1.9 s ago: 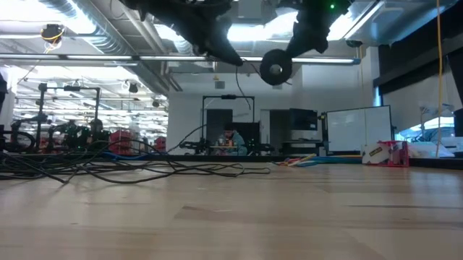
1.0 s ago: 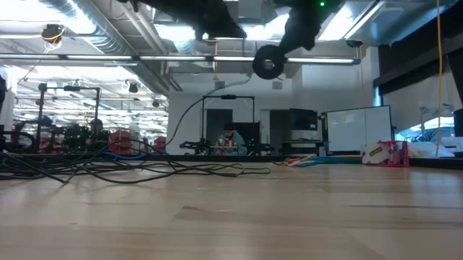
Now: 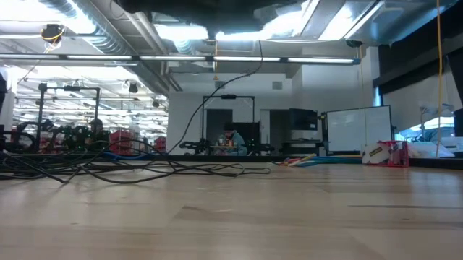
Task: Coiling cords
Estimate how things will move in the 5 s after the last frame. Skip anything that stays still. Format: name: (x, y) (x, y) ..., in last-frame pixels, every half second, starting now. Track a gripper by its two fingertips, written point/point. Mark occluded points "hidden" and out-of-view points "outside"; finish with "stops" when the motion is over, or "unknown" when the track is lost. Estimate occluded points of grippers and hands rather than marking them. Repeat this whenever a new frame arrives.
black spool: hidden hidden hidden (255, 14) (270, 45) (261, 56) (240, 32) (235, 10) (241, 2) stops
robot's left gripper: (262, 32)/(262, 32) (250, 66)/(250, 66) (248, 66)/(248, 66) (229, 83)/(229, 84) (230, 54)/(230, 54) (245, 25)/(245, 25) (253, 16)/(253, 16) (252, 29)/(252, 29) (248, 38)/(248, 38) (250, 44)/(250, 44) (250, 56)/(253, 55)
robot's right gripper: (245, 9)/(245, 9) outside outside (261, 6)/(261, 7) (281, 45)/(281, 45) (271, 54)/(271, 54) (247, 30)/(247, 30) (244, 3)/(244, 3) outside outside outside

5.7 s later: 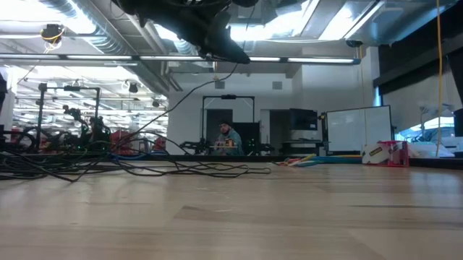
black spool: (245, 0) (251, 10) (268, 41) (274, 60) (272, 64) (245, 43) (235, 16) (229, 1) hidden hidden hidden
robot's left gripper: (246, 63)/(247, 63) (224, 83)/(224, 83) (221, 61)/(221, 61) (230, 43)/(230, 43) (243, 13)/(243, 13) (256, 4)/(256, 4) (258, 10)/(258, 10) (244, 45)/(244, 45) (240, 53)/(241, 53) (240, 35)/(243, 33) (244, 25)/(246, 23)
robot's right gripper: outside (257, 4)/(257, 4) (278, 44)/(278, 44) (287, 58)/(287, 58) (280, 62)/(280, 62) (255, 41)/(255, 41) (245, 7)/(245, 7) outside outside stops

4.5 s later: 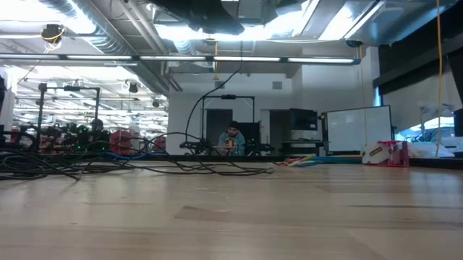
black spool: hidden hidden hidden hidden hidden (258, 20) (263, 41) (267, 62) (238, 32) hidden hidden
robot's left gripper: (240, 35)/(243, 33) (244, 25)/(246, 23) (248, 19)/(250, 17) (244, 33)/(244, 33) (229, 66)/(229, 66) (220, 66)/(220, 66) (207, 68)/(207, 68) (223, 35)/(224, 35) (246, 5)/(247, 4) (247, 19)/(247, 19) (251, 15)/(251, 15)
robot's right gripper: outside outside outside outside outside (273, 37)/(273, 37) (281, 51)/(281, 51) (280, 62)/(280, 62) (246, 32)/(246, 32) outside outside

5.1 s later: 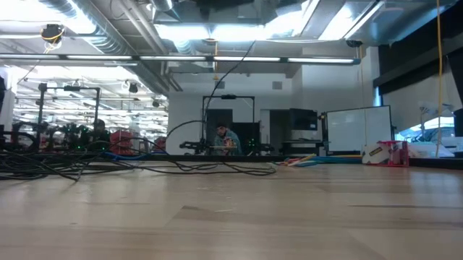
black spool: hidden hidden hidden hidden hidden hidden hidden hidden (268, 30) (270, 38) (273, 52)
robot's left gripper: outside (262, 13)/(263, 13) (244, 50)/(244, 51) (243, 53)/(243, 53) (243, 53)/(243, 53) (243, 53)/(243, 53) (242, 55)/(242, 55) (238, 61)/(238, 61) (214, 69)/(214, 69) (200, 85)/(200, 85) (207, 58)/(207, 58)
robot's right gripper: outside outside outside outside outside outside outside outside (271, 15)/(271, 15) (264, 9)/(264, 9) (281, 44)/(281, 44)

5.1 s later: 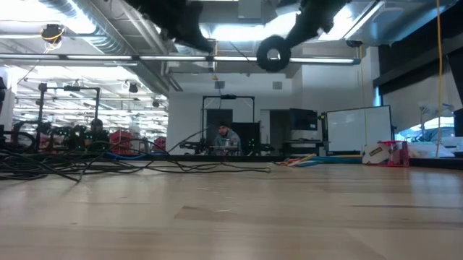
black spool: (273, 54) (273, 84) (261, 76) (260, 79) (260, 81) (258, 81) (258, 79) (259, 81) (258, 78) (257, 75) (256, 73)
robot's left gripper: (211, 51)/(211, 51) (217, 33)/(217, 33) (223, 34)/(223, 34) (236, 79)/(239, 78) (234, 84)/(238, 84) (245, 70)/(247, 70) (248, 67)/(249, 66) (245, 64)/(247, 62) (249, 69)/(250, 68) stops
robot's right gripper: (281, 52)/(281, 52) (281, 81)/(281, 81) (270, 72)/(270, 72) (263, 55)/(263, 54) (271, 78)/(271, 78) (268, 84)/(268, 84) (265, 79)/(265, 79) (266, 81)/(266, 81) (263, 75)/(263, 75) (263, 74)/(262, 75) (275, 56)/(275, 57)

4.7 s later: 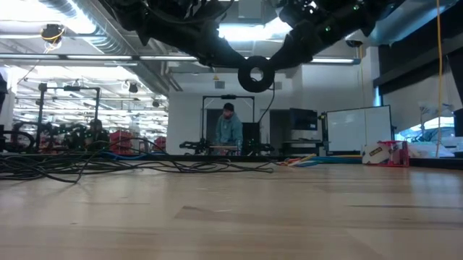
black spool: (256, 74) (257, 70) (264, 53) (268, 37) (267, 38) (265, 44) (264, 45) (262, 46) (258, 50) (250, 58) (245, 63)
robot's left gripper: (249, 68)/(249, 68) (250, 67)/(250, 67) (256, 48)/(256, 48) (258, 35)/(258, 34) (257, 38)/(257, 38) (256, 40)/(256, 40) (256, 40)/(256, 40) (260, 27)/(260, 27) (250, 43)/(250, 43) (247, 51)/(247, 51) (251, 51)/(251, 51)
robot's right gripper: (261, 69)/(261, 70) (294, 58)/(293, 60) (294, 99)/(294, 99) (280, 94)/(282, 95) (264, 102)/(269, 102) (265, 101)/(271, 100) (263, 99)/(263, 99) (240, 84)/(240, 84) (238, 68)/(239, 68) (230, 56)/(230, 56) (250, 47)/(250, 47)

